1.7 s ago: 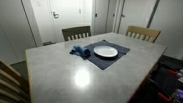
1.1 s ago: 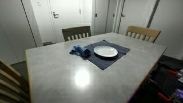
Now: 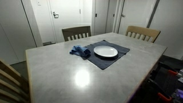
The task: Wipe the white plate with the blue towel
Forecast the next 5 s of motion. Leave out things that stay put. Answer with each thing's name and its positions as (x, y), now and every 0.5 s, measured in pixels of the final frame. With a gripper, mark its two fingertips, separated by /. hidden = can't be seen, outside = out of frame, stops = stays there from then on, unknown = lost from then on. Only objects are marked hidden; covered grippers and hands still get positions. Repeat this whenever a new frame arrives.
gripper: outside outside outside/(109, 1) (103, 5)/(102, 7) (102, 5)/(102, 8) (96, 12)/(94, 13) (90, 18)/(88, 19) (85, 24)/(82, 25) (85, 24)/(81, 24) (83, 29)/(77, 30) (82, 35)/(75, 35)

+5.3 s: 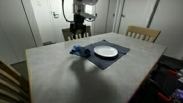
blue towel: (80, 51) (80, 51) (80, 51) (80, 51) (80, 51) (80, 51) (81, 50) (83, 49) (85, 48) (88, 46) (94, 47)
gripper: (82, 38)/(75, 39) (84, 42)/(77, 44) (84, 43)/(77, 45) (84, 46)/(76, 48) (83, 48)/(76, 50) (82, 49)/(78, 51) (82, 49)/(81, 49) (83, 46)/(82, 46) (84, 41)/(83, 41) (89, 42)/(88, 42) (94, 44)/(94, 44)

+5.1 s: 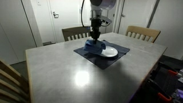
blue towel: (95, 47) (95, 46) (96, 46) (97, 48) (100, 50) (105, 53) (111, 53) (115, 52) (117, 52) (113, 52) (110, 51)
gripper: (95, 44)/(95, 44) (97, 43)/(97, 43) (96, 43)/(96, 43) (99, 45)/(98, 45) (101, 49)/(100, 49) (105, 50)/(105, 51) (111, 51)/(110, 51) (115, 51)/(115, 51) (116, 51)/(115, 51) (114, 51)/(114, 51) (112, 50)/(111, 50)

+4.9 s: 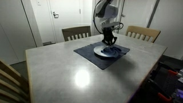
blue towel: (111, 52) (104, 49) (101, 49) (107, 50) (113, 51) (114, 51) (107, 50) (100, 49) (98, 50) (110, 51) (115, 51)
gripper: (113, 50)/(112, 50) (105, 48)/(104, 48) (101, 48)/(101, 48) (103, 50)/(102, 50) (111, 50)/(110, 50) (114, 51)/(114, 51) (107, 50)/(106, 50) (100, 48)/(100, 48) (99, 49)/(98, 49) (109, 51)/(109, 51) (115, 51)/(114, 51)

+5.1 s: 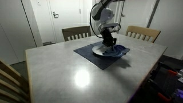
blue towel: (115, 51) (108, 50) (102, 50) (96, 51) (109, 52) (110, 52) (103, 50) (96, 46) (89, 42) (85, 45) (81, 48)
gripper: (115, 51)/(114, 51) (110, 50)/(109, 50) (101, 48)/(100, 48) (96, 49)/(96, 49) (108, 51)/(108, 51) (111, 51)/(110, 52) (105, 50)/(104, 50) (98, 45)/(97, 45) (90, 40)/(89, 39) (86, 40)/(85, 41) (83, 46)/(82, 46)

